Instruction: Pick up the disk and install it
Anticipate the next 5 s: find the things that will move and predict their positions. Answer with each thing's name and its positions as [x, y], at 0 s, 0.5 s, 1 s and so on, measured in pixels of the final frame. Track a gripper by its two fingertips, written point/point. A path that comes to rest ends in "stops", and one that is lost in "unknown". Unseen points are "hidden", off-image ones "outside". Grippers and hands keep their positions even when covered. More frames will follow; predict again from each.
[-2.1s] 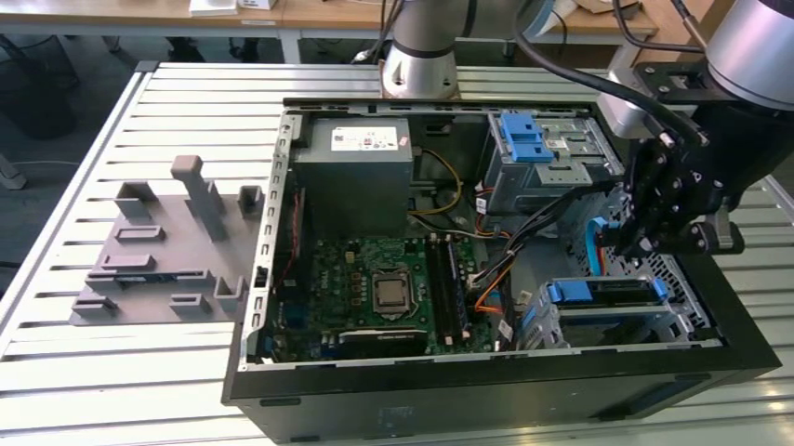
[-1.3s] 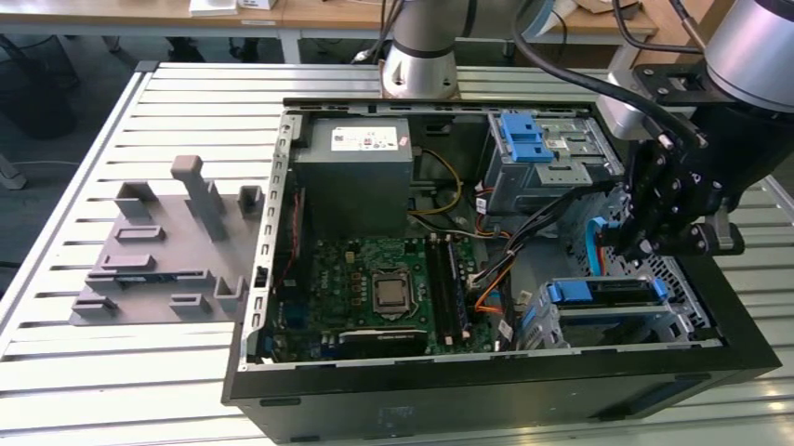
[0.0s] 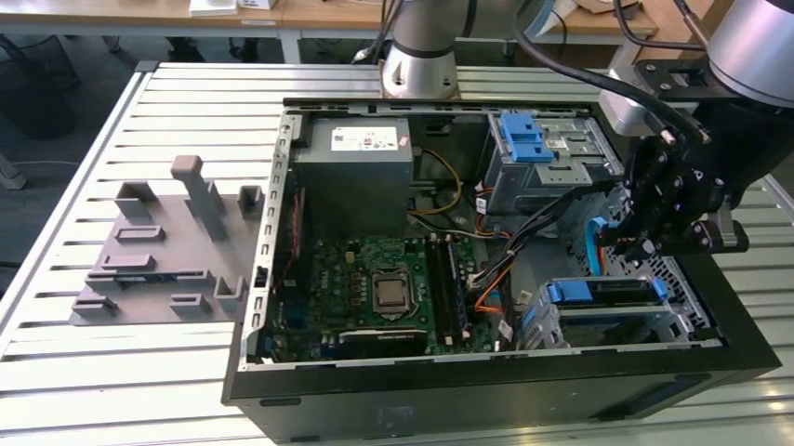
black power connector with red wires: [628, 253] [626, 254] [625, 254] [625, 256] [625, 257] [626, 259] [627, 265] [625, 267] [625, 272] stops
gripper: [628, 235]/[637, 255] [627, 237]/[636, 257] [627, 241]/[633, 254] [629, 244]/[632, 251] [630, 246]/[632, 253] [633, 256]/[636, 263] [633, 260]/[636, 267] [630, 262]/[633, 269] stops

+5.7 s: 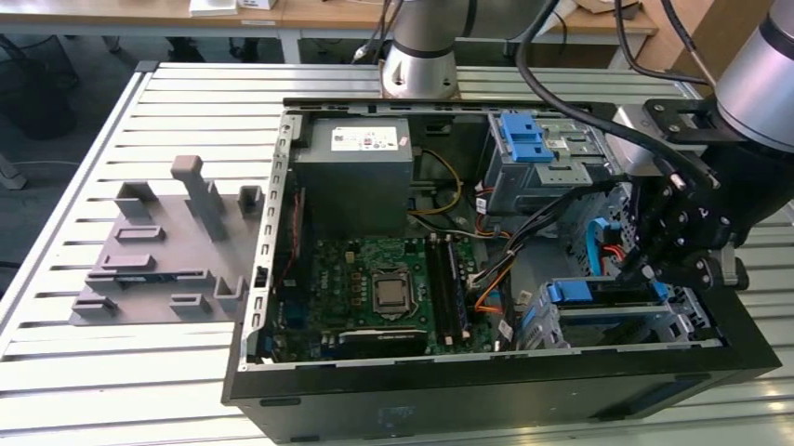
gripper: [634, 271]/[637, 278] [634, 272]/[637, 279] [635, 274]/[638, 281] [635, 274]/[638, 282] [635, 274]/[638, 282] [635, 272]/[639, 280] [637, 269]/[640, 276] [638, 265]/[641, 273] [637, 259]/[644, 274] [634, 254]/[640, 269] [633, 253]/[639, 268]

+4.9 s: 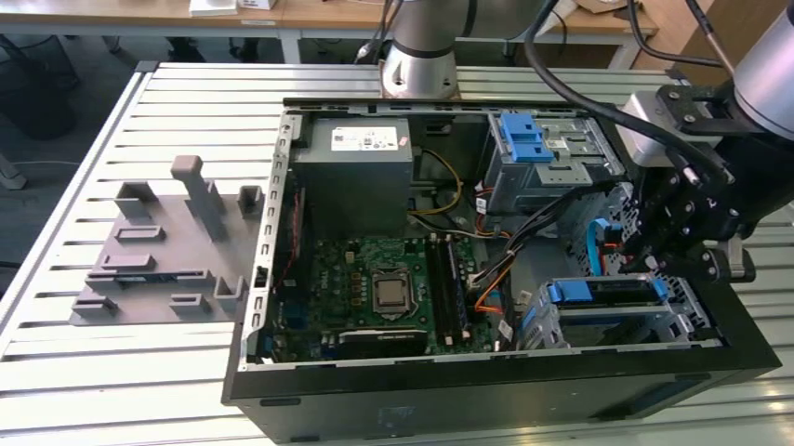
gripper: [633, 252]/[639, 267] [632, 253]/[639, 268] [634, 256]/[640, 271] [634, 256]/[640, 271] [631, 254]/[637, 269] [631, 255]/[635, 265] [632, 258]/[634, 264] [635, 265]/[638, 271] stops

